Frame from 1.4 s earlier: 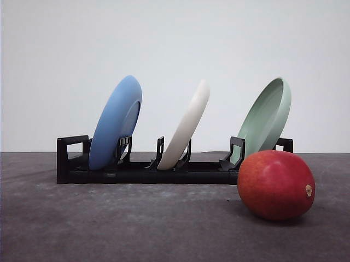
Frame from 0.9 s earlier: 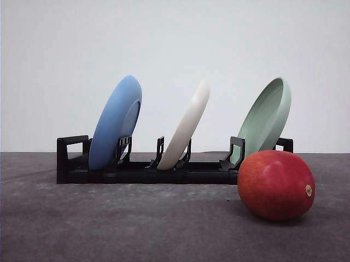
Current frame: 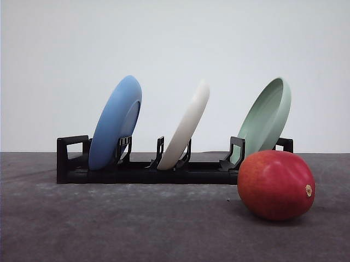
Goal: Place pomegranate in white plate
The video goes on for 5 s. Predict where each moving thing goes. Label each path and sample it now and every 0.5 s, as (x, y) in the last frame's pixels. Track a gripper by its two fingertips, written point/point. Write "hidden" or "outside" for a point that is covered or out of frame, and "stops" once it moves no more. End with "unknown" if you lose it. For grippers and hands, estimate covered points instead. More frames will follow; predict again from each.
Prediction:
white plate: (184, 125) (184, 125) (184, 125) (184, 125) (184, 125) (184, 125) (184, 125) (184, 125) (184, 123) (181, 95) (180, 55)
left gripper: outside outside outside (56, 24)/(25, 35) (134, 32)/(106, 43) (203, 77)/(172, 80) (218, 117)/(186, 114) (208, 115)/(191, 111) (205, 107)/(190, 104) (200, 69)/(183, 66) (201, 12)/(182, 9)
right gripper: outside outside outside (329, 45)/(349, 52) (328, 44)/(349, 51) (324, 36)/(346, 45) stops

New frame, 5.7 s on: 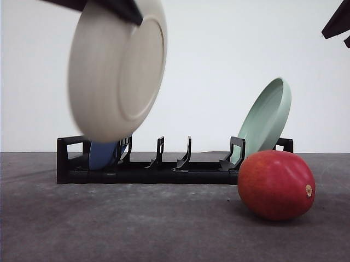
white plate: (118, 63) (119, 112) (143, 178) (143, 198) (142, 204) stops
red pomegranate: (276, 185) (276, 185) (276, 185) (276, 185) (276, 185) (276, 185) (276, 185) (276, 185) (276, 185) (278, 178) (283, 156)
left gripper: (140, 23)/(112, 19) (129, 118)/(116, 104) (129, 204)/(127, 186) (134, 198)/(137, 167) (138, 122)/(126, 107) (79, 31)/(49, 43) (37, 40)/(6, 51) (34, 44)/(4, 53) (32, 47)/(2, 55) (29, 50)/(0, 58) (29, 51)/(0, 59)
right gripper: (324, 36)/(346, 45) (324, 36)/(346, 45) (324, 36)/(346, 45) (324, 36)/(346, 45) (324, 36)/(346, 45) (323, 35)/(346, 45) (312, 36)/(340, 55) (277, 90)/(318, 113) (243, 141)/(301, 152) (240, 176)/(309, 174) (246, 161)/(315, 151)

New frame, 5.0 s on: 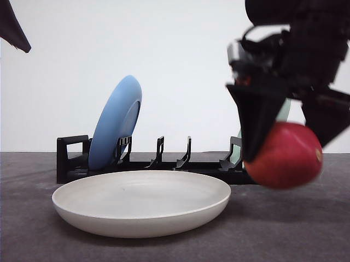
red pomegranate: (283, 155) (208, 133) (155, 160) (147, 174) (144, 178) (146, 178) (145, 177) stops
left gripper: (28, 51)/(0, 59) (28, 51)/(0, 59) (28, 51)/(0, 59) (28, 51)/(0, 59) (28, 51)/(0, 59) (28, 51)/(0, 59) (28, 51)/(0, 59) (24, 53)/(3, 59) (16, 55)/(8, 58) outside outside
right gripper: (247, 160)/(315, 150) (175, 136)/(237, 133) (122, 164)/(184, 159) (114, 179)/(175, 172) (126, 164)/(185, 163) (176, 111)/(225, 123) (261, 87)/(308, 103) (301, 85)/(331, 98) (314, 91)/(320, 94) stops

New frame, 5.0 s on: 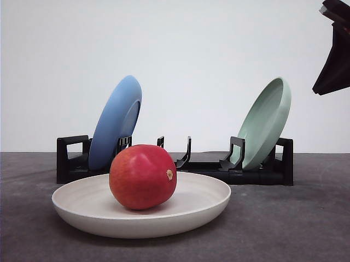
right gripper: (314, 91)/(320, 94) (314, 91)/(320, 94) (314, 91)/(320, 94) (321, 83)/(327, 87) outside outside outside outside outside outside outside

